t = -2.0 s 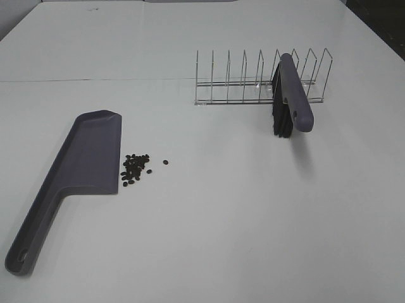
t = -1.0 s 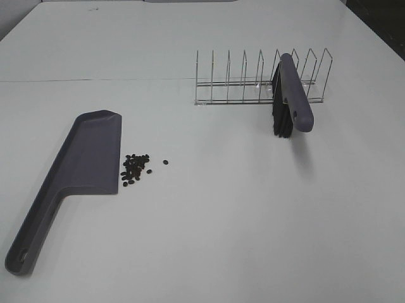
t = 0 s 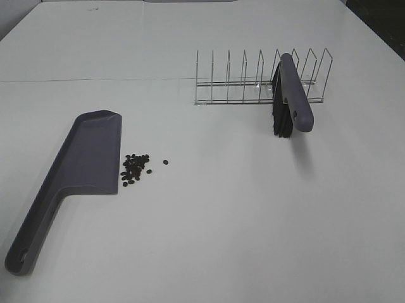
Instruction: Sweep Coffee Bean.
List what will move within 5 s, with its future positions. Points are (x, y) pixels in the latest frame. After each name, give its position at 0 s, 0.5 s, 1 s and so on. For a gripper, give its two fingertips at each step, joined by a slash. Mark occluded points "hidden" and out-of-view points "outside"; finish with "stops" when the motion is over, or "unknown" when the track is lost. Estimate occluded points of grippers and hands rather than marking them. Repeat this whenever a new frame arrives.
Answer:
dark purple dustpan: (72, 178) (72, 178) (72, 178) (67, 176) (63, 174) (63, 175) (63, 175) (63, 176) (64, 176) (63, 178) (64, 183)
purple brush with black bristles: (291, 97) (291, 97) (291, 97) (291, 97) (291, 97) (291, 97) (291, 97) (292, 97) (297, 97) (314, 56) (300, 81)
left gripper: outside (0, 214)/(10, 209) (3, 222)/(56, 216) (19, 218)/(50, 214) (22, 213)/(49, 211) (20, 214)/(48, 213) (19, 215)/(47, 214) (19, 215)/(47, 214) (18, 215)/(47, 215) (17, 216)/(46, 216) (15, 220)/(44, 222)
right gripper: outside outside outside outside outside (338, 46)/(374, 44) (271, 54)/(302, 51) (277, 92)/(303, 89) (288, 90)/(308, 85) (303, 45)/(320, 38) (284, 72)/(301, 64)

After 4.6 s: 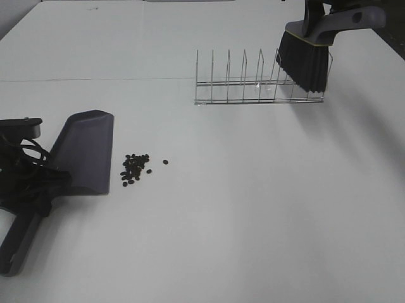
dark purple dustpan: (63, 178) (64, 184) (65, 190) (68, 187) (68, 189) (68, 189) (67, 190) (66, 191) (66, 190) (76, 186) (83, 184)
purple brush with black bristles: (318, 48) (296, 90) (274, 131) (227, 145) (173, 167) (133, 159) (126, 131) (160, 86) (265, 71) (319, 108) (321, 117)
dark coffee beans: (135, 168) (135, 168) (135, 168) (135, 168) (134, 168) hidden hidden (77, 181) (77, 181) (85, 179) (91, 178)
left gripper: (17, 216)/(46, 217) (15, 222)/(43, 224) (13, 227)/(41, 231) (18, 222)/(47, 226) (18, 223)/(46, 229) (17, 224)/(46, 230) (17, 225)/(45, 231) (15, 227)/(44, 232) (15, 227)/(42, 232) (28, 223)/(56, 227) (38, 221)/(67, 225)
right gripper: (306, 36)/(323, 28) (279, 81)/(296, 73) (252, 125)/(269, 117) (203, 138)/(221, 131) (153, 154)/(173, 148) (122, 146)/(140, 138) (119, 120)/(137, 109) (153, 75)/(172, 63) (250, 58)/(268, 45) (304, 96)/(320, 84) (306, 107)/(323, 97)

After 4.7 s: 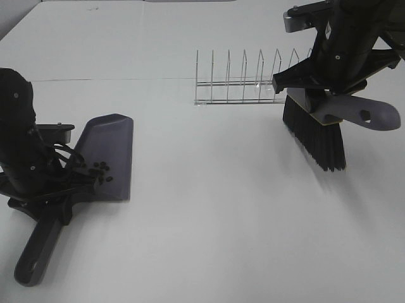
dark purple dustpan: (82, 184) (83, 183) (84, 183) (85, 183) (85, 183) (87, 181) (90, 179) stops
purple brush with black bristles: (327, 122) (316, 113) (306, 103) (297, 93) stops
dark coffee beans: (91, 178) (92, 178) (92, 178) (93, 177) (93, 177) (95, 176) (98, 174) stops
left gripper: (38, 222)/(66, 225) (39, 221)/(67, 224) (39, 220)/(68, 224) (40, 220)/(68, 223) (40, 220)/(68, 223) (43, 218)/(71, 221) (43, 214)/(82, 217) (32, 218)/(91, 220) (9, 172)/(67, 176) outside outside
right gripper: (311, 112)/(327, 100) (303, 103)/(320, 93) (294, 93)/(313, 87) (287, 84)/(306, 80) (290, 66)/(325, 61) (313, 46)/(356, 42) (331, 34)/(377, 31) outside outside outside outside

